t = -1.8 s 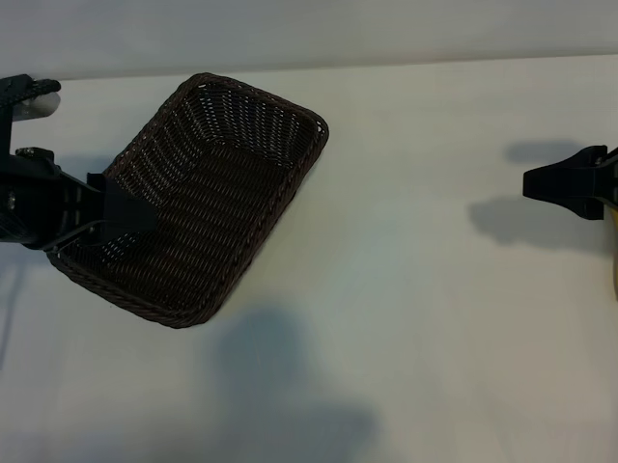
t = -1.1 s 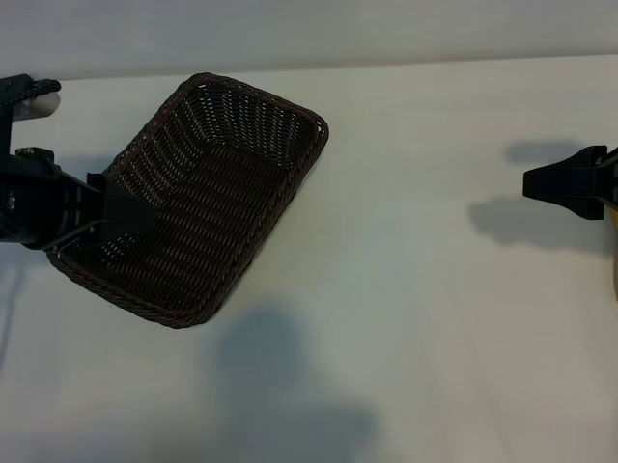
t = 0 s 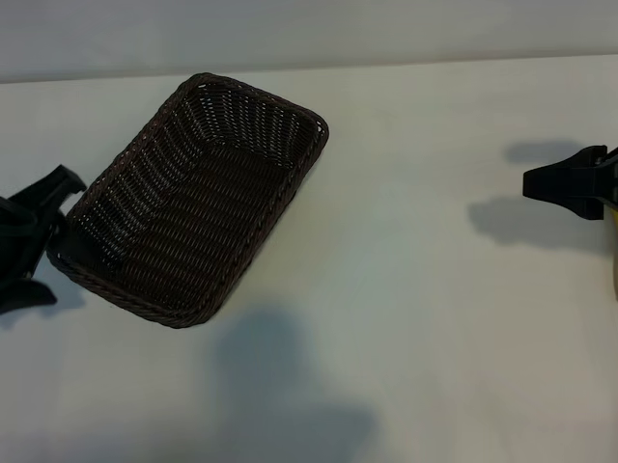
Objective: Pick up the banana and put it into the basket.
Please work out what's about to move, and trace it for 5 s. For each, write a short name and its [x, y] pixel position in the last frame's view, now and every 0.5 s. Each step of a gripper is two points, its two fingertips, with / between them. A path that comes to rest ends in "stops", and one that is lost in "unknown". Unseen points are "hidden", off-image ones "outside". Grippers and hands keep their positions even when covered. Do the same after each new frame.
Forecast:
dark brown wicker basket: [191, 201] [191, 201] [191, 201] [192, 200] [206, 190] [216, 178] [235, 153] [257, 143] [295, 165] [322, 192] [331, 207]
robot's left gripper: [49, 289]/[89, 250] [57, 322]/[95, 279] [81, 310]/[115, 268] [105, 307]/[137, 269] [139, 297]/[165, 262] [144, 283]/[151, 272] [137, 249]/[147, 240] [126, 176]/[137, 170] [173, 170]/[184, 167] [212, 196]/[222, 194] [224, 208]/[234, 206]

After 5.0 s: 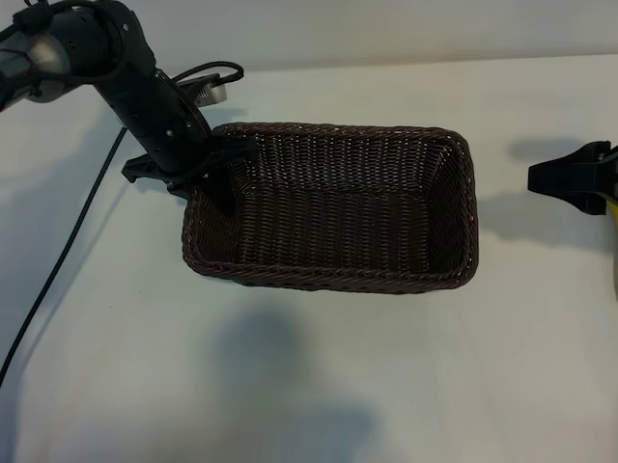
robot's left gripper: [224, 208]/[234, 206] [221, 208]/[241, 205] [189, 189]/[229, 185] [152, 113]/[197, 112] [18, 84]/[67, 83] outside/[12, 85] outside outside outside outside outside
robot's right gripper: [537, 179]/[573, 180] [538, 179]/[574, 180] [538, 179]/[574, 180] [538, 179]/[574, 180] [538, 179]/[574, 180] [538, 178]/[574, 180] [538, 178]/[574, 180] [538, 179]/[574, 180] [538, 179]/[574, 180] [540, 176]/[577, 177] [544, 138]/[581, 143]

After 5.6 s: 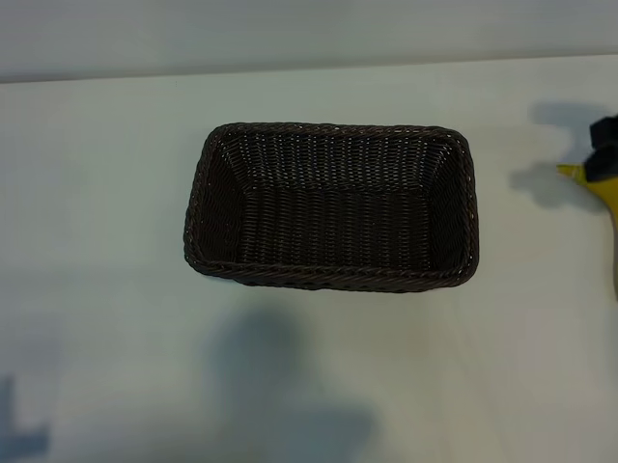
yellow banana: [616, 216] [616, 216] [616, 216] [616, 212] [608, 218] [616, 183] [609, 136] [549, 154] [436, 166] [382, 171] [350, 187]
robot's right gripper: [591, 173]/outside outside [616, 212]/outside [611, 223]/outside [604, 234]/outside [616, 222]/outside outside [542, 173]/[576, 166] [427, 182]/[457, 166] [367, 171]/[383, 139] [348, 199]/[358, 168]

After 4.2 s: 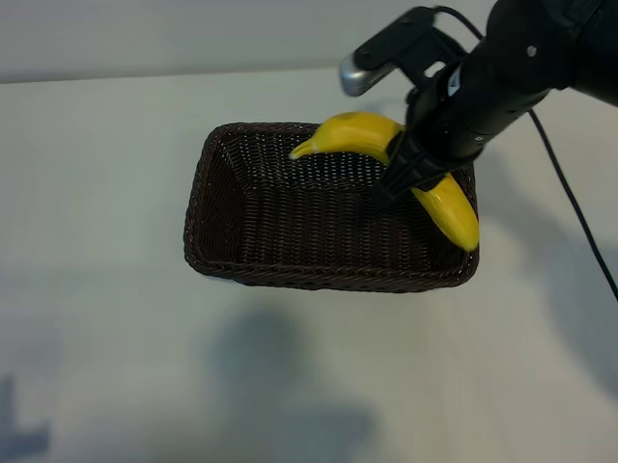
yellow banana: [401, 162] [369, 177] [344, 193] [341, 209] [340, 219] stops
robot's right gripper: [398, 179]/[423, 156] [354, 179]/[366, 146] [347, 211]/[357, 181] [345, 213]/[357, 178] [340, 202]/[363, 157] [365, 137]/[404, 107] [504, 104]/[554, 100] [614, 119]/outside outside outside outside

